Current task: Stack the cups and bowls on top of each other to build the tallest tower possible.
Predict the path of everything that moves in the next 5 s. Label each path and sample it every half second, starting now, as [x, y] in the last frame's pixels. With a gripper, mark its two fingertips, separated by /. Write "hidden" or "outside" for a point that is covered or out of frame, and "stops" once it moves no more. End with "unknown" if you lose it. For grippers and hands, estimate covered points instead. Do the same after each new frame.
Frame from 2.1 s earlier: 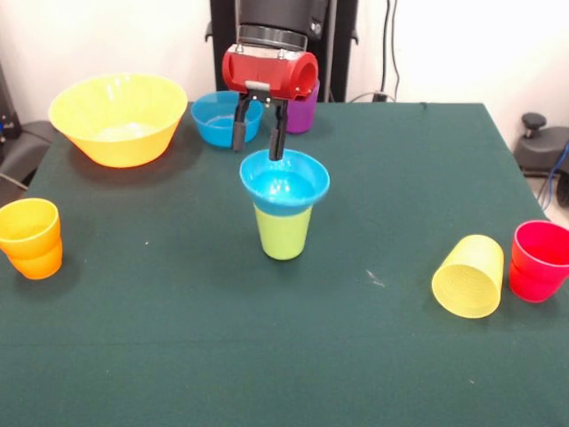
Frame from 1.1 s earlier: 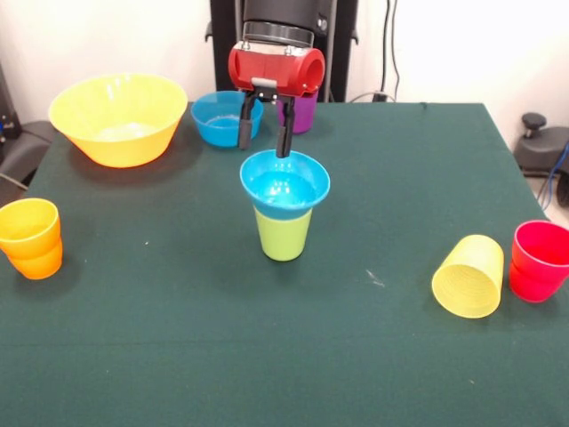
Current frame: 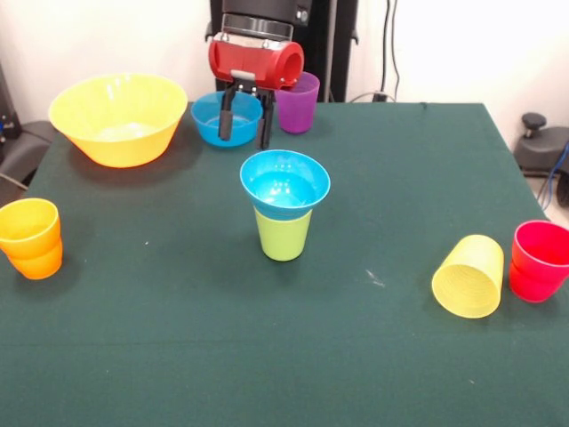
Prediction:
gripper: [257, 148]/[231, 141] [250, 145]/[224, 138] [238, 140]/[213, 131] [217, 131]/[193, 122] [205, 128]/[182, 118] [201, 128]/[178, 117] [207, 133]/[185, 122] [207, 132]/[186, 121] [201, 128]/[181, 117] [199, 125]/[178, 114] [211, 124]/[191, 112]

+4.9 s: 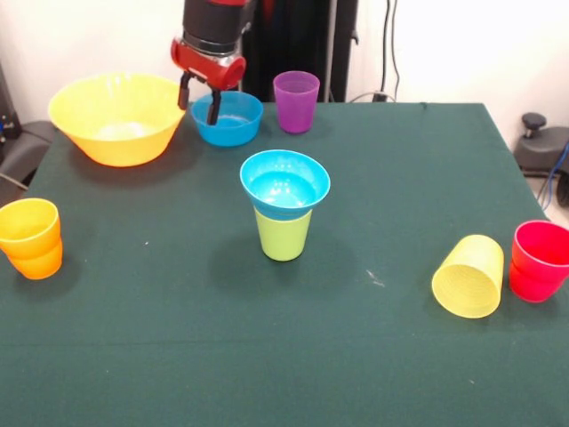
large yellow bowl: [118, 118] [126, 120] [124, 132] [121, 137] stops
gripper: [209, 124]/[189, 113] [215, 120]/[194, 109] [196, 109]/[176, 96] [176, 83]/[157, 68] [179, 80]/[159, 65] [199, 98]/[176, 85] [217, 108]/[193, 97] [211, 104]/[188, 92] [199, 106]/[176, 94] [194, 114]/[171, 101] [193, 118]/[170, 105]

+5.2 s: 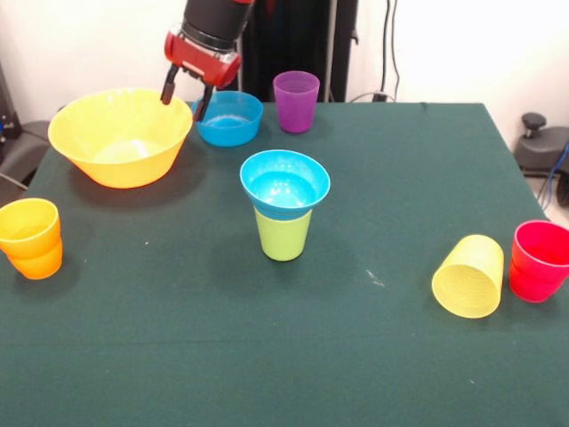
large yellow bowl: [121, 137] [121, 137] [120, 137] [118, 137] [114, 136] [113, 135] [107, 130] [104, 129] [108, 129] [116, 127] [130, 125]
gripper: [195, 121]/[172, 108] [199, 129]/[175, 117] [195, 131]/[172, 119] [187, 131]/[164, 119] [187, 136]/[164, 123] [189, 139]/[169, 128] [172, 131]/[171, 131] [168, 131]/[168, 131] [169, 132]/[169, 132] [175, 133]/[175, 133] [188, 130]/[188, 130]

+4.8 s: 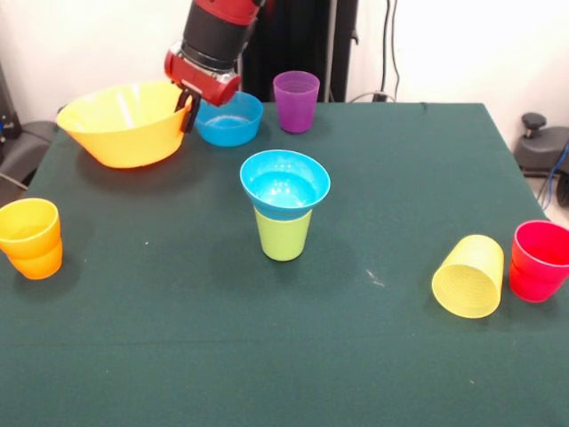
large yellow bowl: [125, 125] [138, 125] [140, 128] [145, 123] [153, 122] [161, 113] [163, 101] [154, 95] [151, 96] [161, 109] [174, 124]
gripper: [185, 130]/[185, 130] [193, 135]/[193, 135] [195, 137]/[195, 137] [197, 132]/[197, 132] [206, 131]/[206, 131] [205, 123]/[205, 123] [194, 113]/[194, 113] [189, 106]/[189, 106] [185, 111]/[185, 111] [188, 125]/[188, 125] [209, 135]/[209, 135]

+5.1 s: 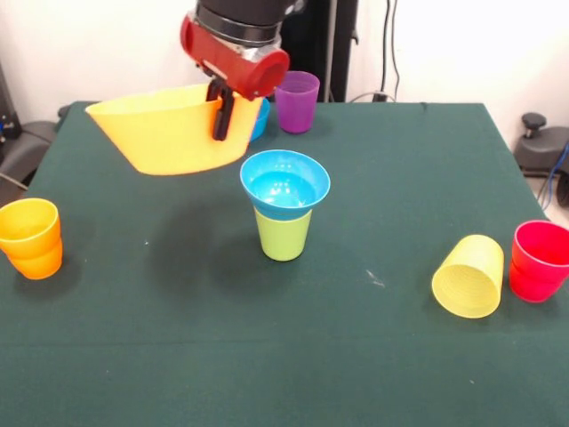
large yellow bowl: [176, 127] [196, 128] [203, 109] [200, 95] [204, 108] [222, 111] [238, 104] [250, 104] [257, 114] [253, 121] [249, 121]
gripper: [209, 135]/[209, 135] [239, 138]/[239, 138] [250, 120]/[250, 120] [250, 110]/[250, 110] [256, 127]/[256, 127] [280, 135]/[280, 135] [305, 126]/[305, 126] [315, 125]/[315, 125] [328, 141]/[328, 141] [314, 153]/[314, 153] [310, 153]/[310, 153]

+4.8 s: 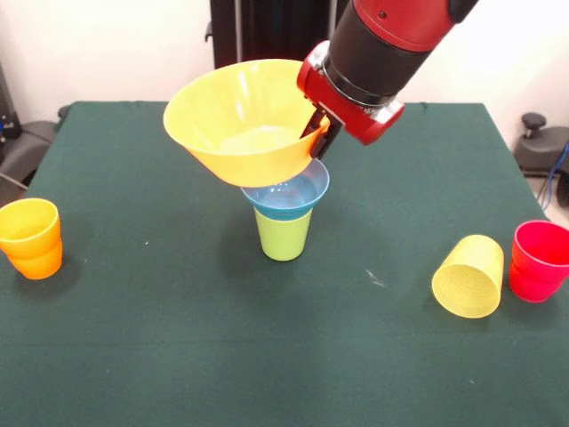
large yellow bowl: [248, 122] [250, 119] [244, 116] [242, 116] [249, 117] [257, 121] [259, 127] [260, 136] [265, 145] stops
gripper: [309, 153]/[309, 153] [311, 152]/[311, 152] [303, 148]/[303, 148] [302, 149]/[302, 149] [310, 150]/[310, 150] [320, 154]/[320, 154] [321, 160]/[321, 160] [319, 171]/[319, 171] [330, 178]/[330, 178] [330, 176]/[330, 176] [337, 187]/[310, 161]

